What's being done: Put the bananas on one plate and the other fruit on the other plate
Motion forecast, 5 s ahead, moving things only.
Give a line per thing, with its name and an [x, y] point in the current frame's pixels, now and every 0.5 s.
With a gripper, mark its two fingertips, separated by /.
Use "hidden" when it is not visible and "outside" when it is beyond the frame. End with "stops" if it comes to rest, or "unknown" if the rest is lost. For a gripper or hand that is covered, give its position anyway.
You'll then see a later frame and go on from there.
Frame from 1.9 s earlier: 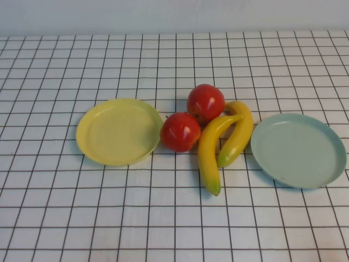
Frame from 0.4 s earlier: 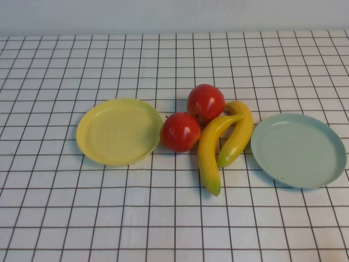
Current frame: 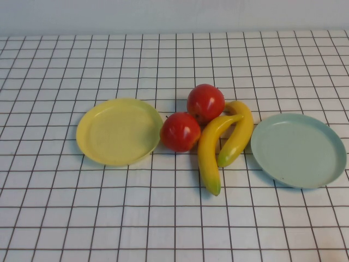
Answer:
red apple: [181, 132] [181, 132] [181, 132] [181, 132] [180, 132] [173, 124] [156, 104] [140, 84] [107, 106] [108, 116] [107, 123]
robot's left gripper: outside [3, 127]/[4, 127] [44, 114]/[44, 114] [103, 156]/[103, 157] [157, 116]/[183, 142] [177, 106]/[200, 129] [176, 117]/[198, 138] [147, 63]/[171, 83] [86, 96]/[113, 104] [97, 101]/[125, 110] [101, 76]/[132, 85]

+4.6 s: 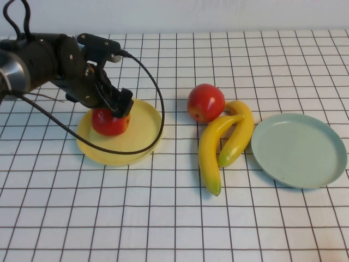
red apple: [110, 117] [107, 124] [103, 131] [99, 137] stops
red apple: [206, 103] [206, 103] [206, 103] [208, 103] [207, 103] [154, 95] [141, 112] [145, 116] [144, 114] stops
robot's left gripper: [98, 101]/[127, 111] [112, 56]/[143, 68] [189, 78]/[214, 93] [197, 90]/[221, 105] [199, 92]/[220, 105] [143, 70]/[165, 86] [125, 100]/[147, 111] [112, 75]/[136, 88] [122, 87]/[123, 88] [7, 124]/[8, 124] outside

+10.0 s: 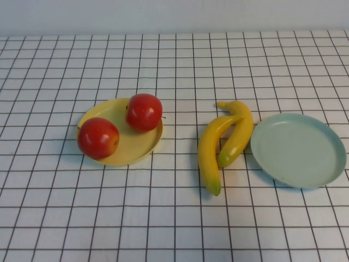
yellow banana: [211, 149] [211, 149] [211, 149] [210, 151] [209, 135] [225, 114] [266, 127] [307, 141] [315, 144] stops
robot's right gripper: outside [300, 148]/[300, 148] [200, 135]/[219, 126] [199, 152]/[217, 143] [198, 162]/[212, 156] [240, 112]/[257, 105] [311, 151]/[328, 148] [302, 147]/[328, 142] [240, 106]/[265, 104] [229, 116]/[252, 111] [232, 119]/[245, 116]

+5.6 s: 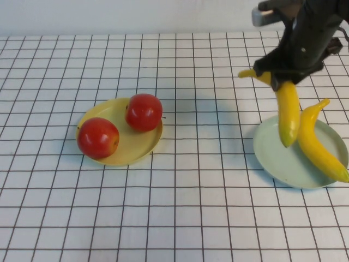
yellow banana: [283, 102] [290, 150] stops
robot's right gripper: [276, 87]/[291, 82] [283, 137]/[297, 133] [287, 108]/[300, 105] outside outside outside outside outside outside outside outside

